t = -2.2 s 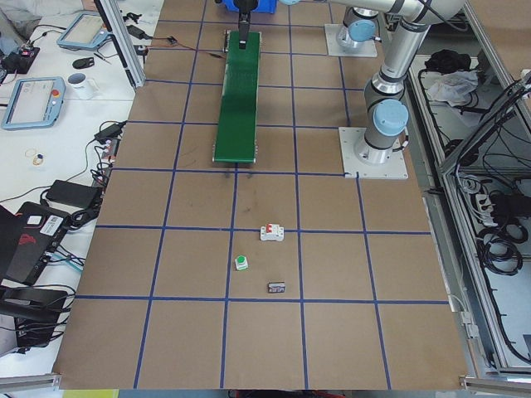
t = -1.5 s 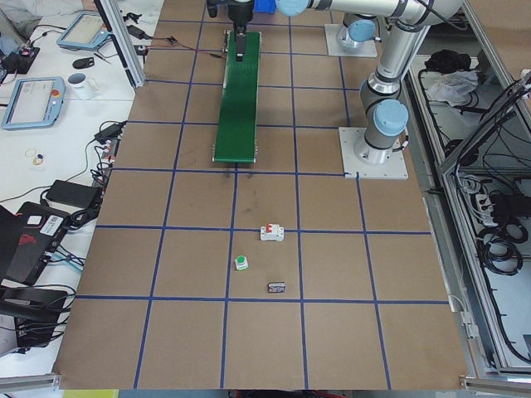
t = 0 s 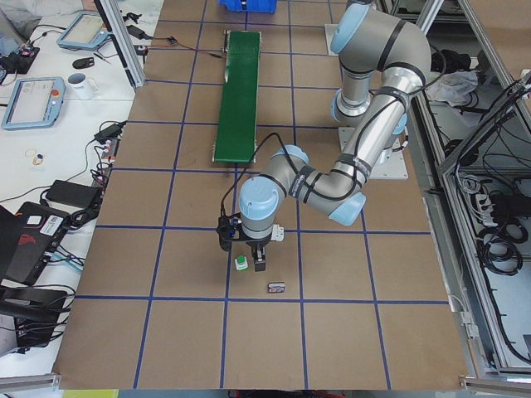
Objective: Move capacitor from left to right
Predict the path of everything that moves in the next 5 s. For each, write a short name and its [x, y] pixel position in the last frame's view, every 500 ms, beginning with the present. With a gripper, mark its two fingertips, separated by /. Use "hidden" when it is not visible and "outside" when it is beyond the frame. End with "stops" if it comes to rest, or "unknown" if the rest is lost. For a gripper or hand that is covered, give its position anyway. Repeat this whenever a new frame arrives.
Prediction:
small dark capacitor: [276, 288] [276, 288] [276, 288] [275, 284] [270, 271] [266, 259] [256, 233] [233, 176] [219, 135] [223, 135] [228, 135]
robot's left gripper: [258, 264]/[254, 236] [265, 283]/[262, 255] [271, 298]/[266, 271] [272, 297]/[268, 272] [279, 294]/[277, 283] [280, 292]/[277, 282] [256, 231]/[256, 222] [228, 157]/[228, 149] [220, 139]/[221, 132] [225, 138]/[226, 131] [230, 139]/[231, 133]
robot's right gripper: [244, 12]/[244, 4] [242, 28]/[244, 21] [240, 34]/[242, 27] [238, 39]/[241, 33] [238, 39]/[240, 32] [237, 37]/[239, 31] [238, 36]/[240, 29] [237, 30]/[239, 23] [237, 29]/[239, 22] [237, 32]/[240, 24] [236, 35]/[238, 29]

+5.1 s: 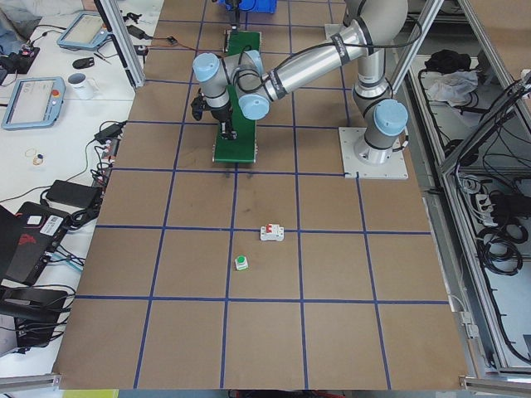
small dark capacitor: [229, 135] [231, 136] [232, 131] [234, 124] [235, 117] [236, 110] [237, 102] [237, 94] [238, 87] [239, 79] [240, 73]
robot's left gripper: [231, 140]/[231, 133] [233, 140]/[233, 134] [236, 140]/[235, 133] [236, 129]/[234, 113] [241, 77]/[242, 61] [243, 47]/[244, 30] stops
robot's right gripper: [235, 36]/[237, 30] [234, 39]/[236, 32] [236, 41]/[237, 34] [238, 43]/[240, 36] [241, 44]/[243, 37] [238, 42]/[239, 36] [236, 44]/[236, 37] [235, 43]/[234, 37] [235, 45]/[235, 38] [237, 46]/[237, 40] [238, 47]/[239, 42]

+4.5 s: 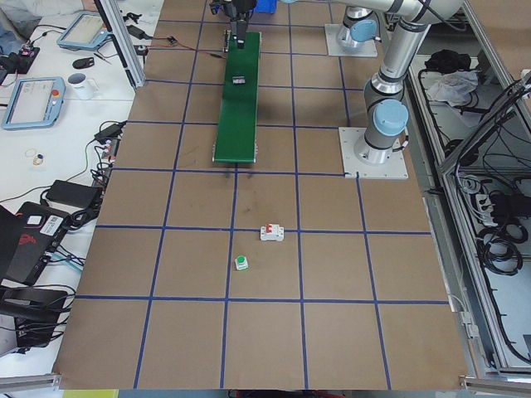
small dark capacitor: [239, 80] [240, 73] [240, 66] [241, 59] [241, 52] [241, 46] hidden hidden hidden hidden hidden
robot's right gripper: [237, 46]/[237, 40] [238, 47]/[239, 42] [239, 49]/[239, 44] [239, 50]/[240, 45] [239, 51]/[240, 46] [243, 54]/[243, 48] [243, 46]/[243, 42] [238, 25]/[238, 21] outside outside outside

